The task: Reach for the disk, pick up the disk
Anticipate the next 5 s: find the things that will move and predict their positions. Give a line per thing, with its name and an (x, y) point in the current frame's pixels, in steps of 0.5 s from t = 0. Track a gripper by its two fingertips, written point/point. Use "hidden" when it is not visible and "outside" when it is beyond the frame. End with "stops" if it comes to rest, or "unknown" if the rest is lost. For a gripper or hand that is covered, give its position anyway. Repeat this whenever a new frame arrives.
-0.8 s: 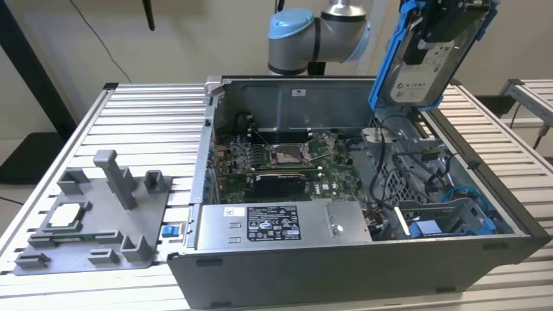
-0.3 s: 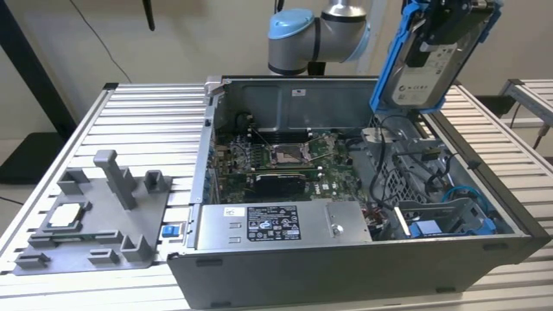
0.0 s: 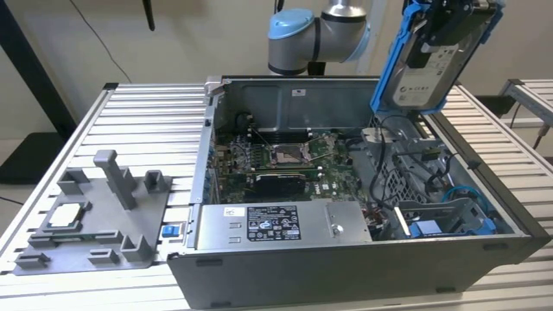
hard disk in blue caddy: (430, 56) (433, 59) (435, 60) (435, 60) (435, 60) (438, 56) (444, 51) (453, 50) (461, 60) (470, 70) (479, 80)
gripper: (410, 61)/(410, 61) (412, 63)/(412, 63) (413, 64)/(413, 64) (413, 65)/(413, 65) (413, 65)/(413, 65) (414, 64)/(414, 64) (420, 51)/(420, 51) (429, 56)/(429, 56) (438, 65)/(438, 65) (447, 74)/(447, 74) (457, 83)/(457, 83)

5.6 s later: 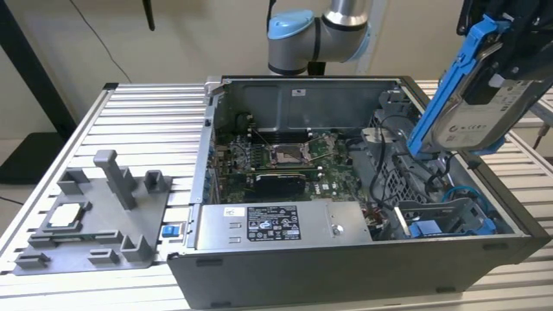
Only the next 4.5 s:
hard disk in blue caddy: (489, 91) (489, 100) (488, 110) (488, 120) (487, 129) (485, 140) (483, 150) (481, 156) (480, 162) (479, 165)
gripper: (466, 94)/(466, 94) (472, 102)/(472, 102) (469, 111)/(469, 111) (467, 120)/(467, 120) (465, 131)/(465, 131) (467, 143)/(467, 143) (464, 152)/(464, 152) (461, 158)/(461, 158) (461, 162)/(461, 162) (460, 165)/(460, 165)

